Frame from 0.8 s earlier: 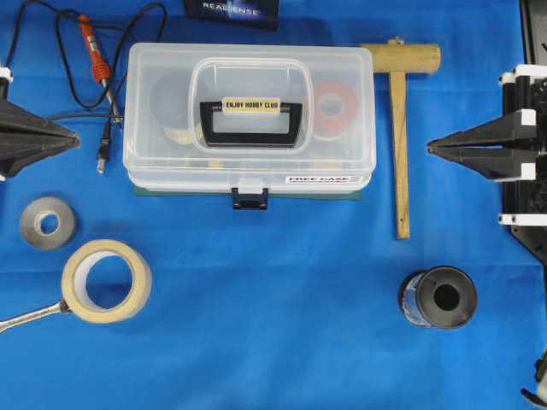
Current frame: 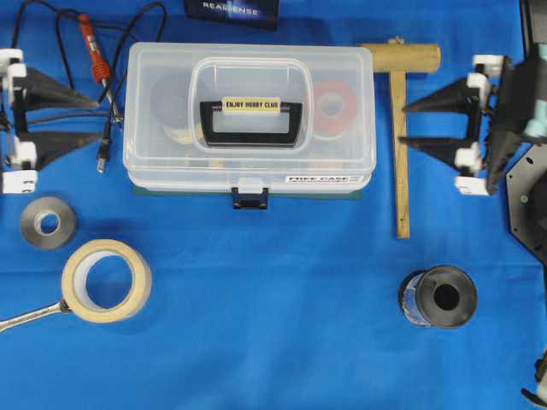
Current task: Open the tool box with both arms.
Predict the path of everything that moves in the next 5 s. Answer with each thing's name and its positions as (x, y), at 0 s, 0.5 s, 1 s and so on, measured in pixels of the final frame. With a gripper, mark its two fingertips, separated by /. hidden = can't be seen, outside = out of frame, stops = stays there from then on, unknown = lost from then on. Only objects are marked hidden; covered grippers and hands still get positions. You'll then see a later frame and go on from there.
clear plastic toolbox lid: (250, 112) (250, 112) (250, 112) (250, 108) (252, 87) (254, 55) (255, 20) (254, 10) stops
robot's left gripper: (97, 101)/(102, 141) (114, 103)/(124, 153) (123, 107)/(132, 157) (121, 98)/(130, 150) (111, 69)/(124, 123) (99, 13)/(121, 67) outside/(129, 5) outside outside outside/(96, 4) outside/(92, 25)
robot's right gripper: (400, 146)/(409, 102) (380, 154)/(394, 104) (371, 151)/(385, 101) (372, 143)/(385, 91) (380, 113)/(398, 58) (385, 62)/(412, 9) (382, 8)/outside outside outside outside outside

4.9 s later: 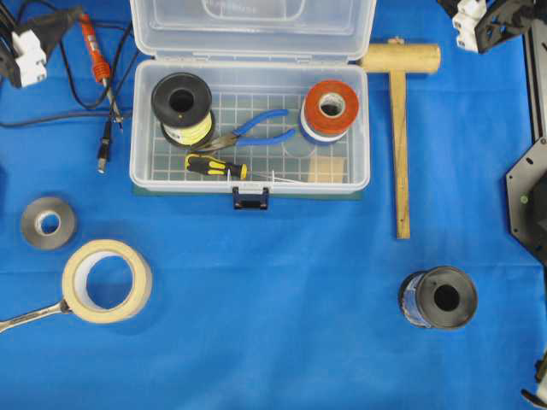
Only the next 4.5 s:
robot's left gripper: outside/(85, 12) (102, 65)/(115, 121) (111, 134)/(108, 193) (79, 142)/(75, 199) (70, 147)/(65, 203) stops
robot's right gripper: outside (391, 106)/(410, 53) (391, 185)/(394, 125) (431, 195)/(433, 138) (430, 200)/(432, 146) stops

